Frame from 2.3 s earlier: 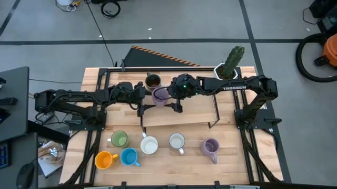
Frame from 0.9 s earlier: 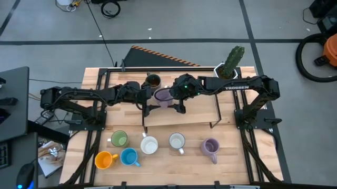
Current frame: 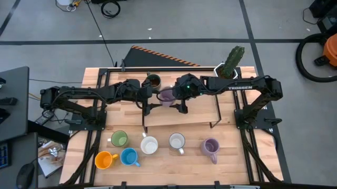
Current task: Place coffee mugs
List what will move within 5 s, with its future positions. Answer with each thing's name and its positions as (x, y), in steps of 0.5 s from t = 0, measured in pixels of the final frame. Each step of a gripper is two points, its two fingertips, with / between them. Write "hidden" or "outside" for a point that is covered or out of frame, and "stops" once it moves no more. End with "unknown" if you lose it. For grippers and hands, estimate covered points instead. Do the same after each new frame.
purple mug: (167, 97) (173, 96) (180, 94) (189, 95) (197, 94) (200, 92) stops
robot's left gripper: (162, 94)/(162, 105) (165, 93)/(166, 104) (175, 91)/(175, 102) (185, 91)/(184, 102) (192, 91)/(192, 102) (195, 86)/(195, 97) (194, 88)/(195, 99) (192, 88)/(193, 98) (190, 85)/(191, 96) (181, 82)/(182, 93) (163, 87)/(164, 97)
robot's right gripper: (169, 107)/(169, 93) (172, 106)/(171, 92) (181, 105)/(181, 92) (190, 106)/(191, 92) (198, 106)/(200, 93) (201, 103)/(204, 91) (201, 105)/(204, 93) (202, 105)/(205, 94) (205, 106)/(209, 95) (208, 105)/(213, 93) (205, 100)/(210, 86)

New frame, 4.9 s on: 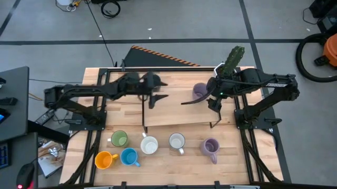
robot's left gripper: (167, 85)/(168, 95) (154, 88)/(155, 98) (146, 91)/(148, 100) stops
robot's right gripper: (206, 101)/(212, 87) (195, 93)/(200, 78) (185, 94)/(189, 79) (189, 96)/(194, 83) (193, 96)/(198, 86) (196, 99)/(200, 92) (196, 99)/(197, 95) (197, 99)/(197, 98) (198, 100)/(198, 99) (200, 95)/(200, 95) (207, 96)/(207, 95)

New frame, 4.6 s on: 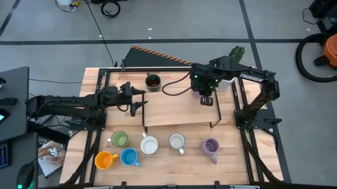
purple mug: (199, 89) (206, 90) stops
robot's left gripper: (146, 92)/(148, 101) (146, 92)/(148, 101) (146, 92)/(148, 101) (146, 92)/(148, 101) (146, 92)/(148, 101) (146, 92)/(148, 101) (146, 92)/(148, 101) (144, 87)/(147, 96) (145, 73)/(148, 79) (145, 73)/(148, 77) (145, 71)/(148, 74)
robot's right gripper: (201, 95)/(201, 94) (207, 96)/(207, 95) (207, 95)/(207, 94) (207, 95)/(207, 95) (207, 97)/(208, 94) (207, 98)/(207, 91) (202, 90)/(203, 81) (204, 85)/(207, 76) (201, 88)/(204, 79) (200, 88)/(203, 79) (197, 88)/(200, 78)

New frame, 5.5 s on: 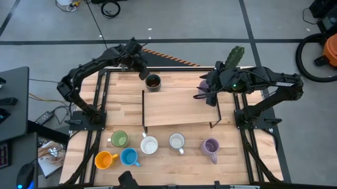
dark grey-green mug: (153, 82) (153, 82) (153, 82) (153, 82) (153, 83) (153, 84) (152, 85) (154, 83) (157, 79) (160, 81) (160, 90)
robot's left gripper: (146, 70)/(150, 74) (144, 75)/(149, 80) (144, 76)/(149, 81) (145, 79)/(150, 84) (146, 83)/(151, 87) (148, 84)/(150, 86) (149, 85)/(149, 86) (152, 79)/(152, 80) (154, 71)/(155, 72) (158, 72)/(158, 73) (157, 83)/(158, 84)

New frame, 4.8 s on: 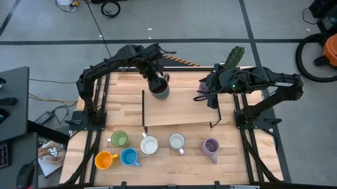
robot's left gripper: (157, 81)/(157, 81) (158, 84)/(158, 85) (158, 85)/(159, 86) (159, 85)/(159, 87) (162, 84)/(163, 88) (164, 78)/(165, 86) (167, 76)/(168, 85) (156, 78)/(157, 87) (146, 73)/(148, 82) (142, 69)/(144, 76) (137, 65)/(139, 71)
robot's right gripper: (197, 91)/(199, 82) (196, 93)/(198, 83) (196, 94)/(197, 85) (196, 94)/(197, 85) (196, 94)/(197, 85) (196, 94)/(197, 85) (196, 94)/(197, 85) (191, 96)/(192, 87) (170, 101)/(170, 92) (162, 104)/(161, 95) (157, 105)/(157, 97)

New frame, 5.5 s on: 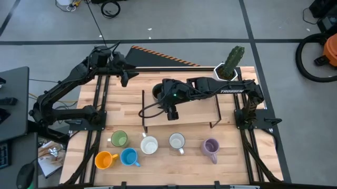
dark grey-green mug: (162, 93) (162, 93) (163, 93) (164, 93) (168, 93) (176, 92) (183, 91) (185, 91) stops
robot's right gripper: (158, 107)/(157, 98) (161, 105)/(159, 94) (163, 104)/(161, 96) (166, 103)/(165, 99) (170, 102)/(169, 100) (180, 100)/(179, 98) (188, 98)/(187, 97) (189, 100)/(188, 98) (189, 99)/(188, 96) (190, 100)/(188, 94) (190, 101)/(187, 91)

